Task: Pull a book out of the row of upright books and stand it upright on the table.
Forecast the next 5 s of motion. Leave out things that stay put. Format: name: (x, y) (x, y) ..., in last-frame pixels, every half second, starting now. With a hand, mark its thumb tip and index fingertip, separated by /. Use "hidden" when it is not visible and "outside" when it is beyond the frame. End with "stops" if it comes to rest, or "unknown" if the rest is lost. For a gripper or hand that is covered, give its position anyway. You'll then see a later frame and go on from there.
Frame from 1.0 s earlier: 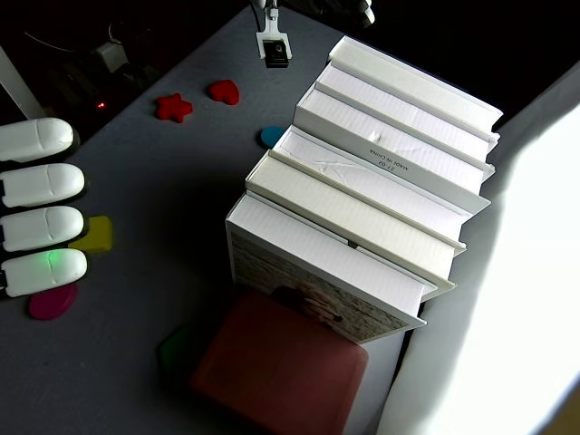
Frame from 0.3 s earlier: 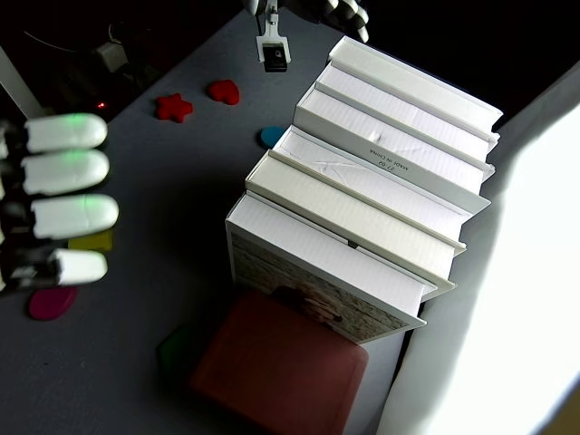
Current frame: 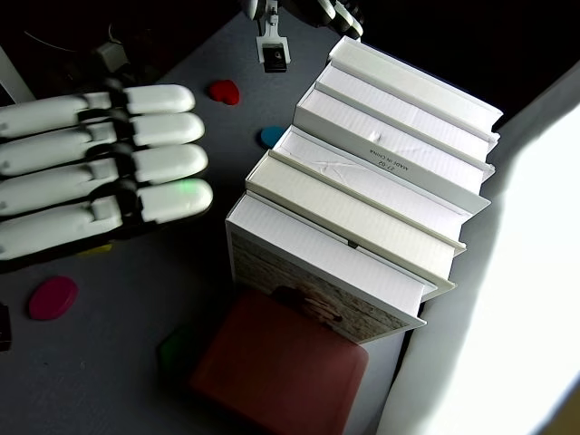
white book with dark cover: (360, 205) (360, 205) (358, 204) (295, 171) (270, 158) (263, 154) (262, 154) (251, 148) (210, 127) (152, 121) (148, 128)
left robot hand: (91, 231)/(211, 195) (213, 199)/(336, 171) (249, 186)/(354, 169) (157, 126)/(265, 91) (131, 121)/(229, 84) (134, 121)/(234, 66) (167, 152)/(267, 46) (182, 148)/(247, 83) (139, 123)/(191, 41) (80, 95)/(119, 26) (81, 94)/(120, 37)
right robot hand: (251, 19)/(360, 42) (249, 15)/(362, 43) (251, 16)/(363, 43) (254, 12)/(366, 44) (257, 20)/(365, 41) (262, 31)/(362, 43) (270, 41)/(344, 43) (265, 42)/(344, 41) (266, 39)/(346, 40) (267, 47)/(342, 42) (268, 56)/(339, 44)

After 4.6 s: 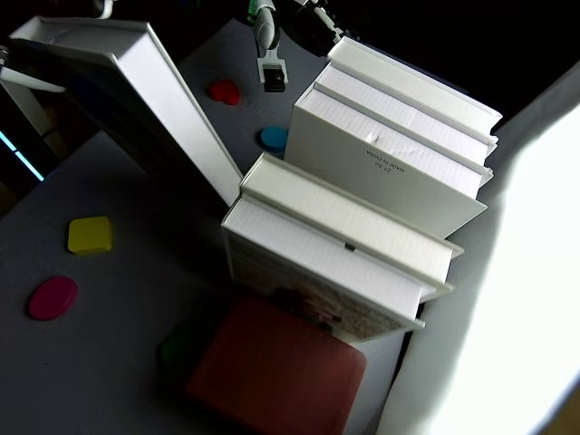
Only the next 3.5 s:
white book with dark cover: (140, 120) (151, 131) (161, 142) (171, 150) (181, 146) stops
left robot hand: (68, 90)/(105, 24) (84, 96)/(124, 40) (100, 101)/(142, 57) (113, 106)/(169, 69) (115, 105)/(229, 58) (97, 101)/(250, 51) (53, 171)/(207, 137) (9, 285)/(155, 271)
right robot hand: (267, 49)/(341, 43) (269, 58)/(338, 44) (270, 66)/(336, 45) (271, 71)/(335, 46) (270, 62)/(336, 45) (266, 59)/(336, 45) (260, 45)/(349, 44) (257, 34)/(368, 44)

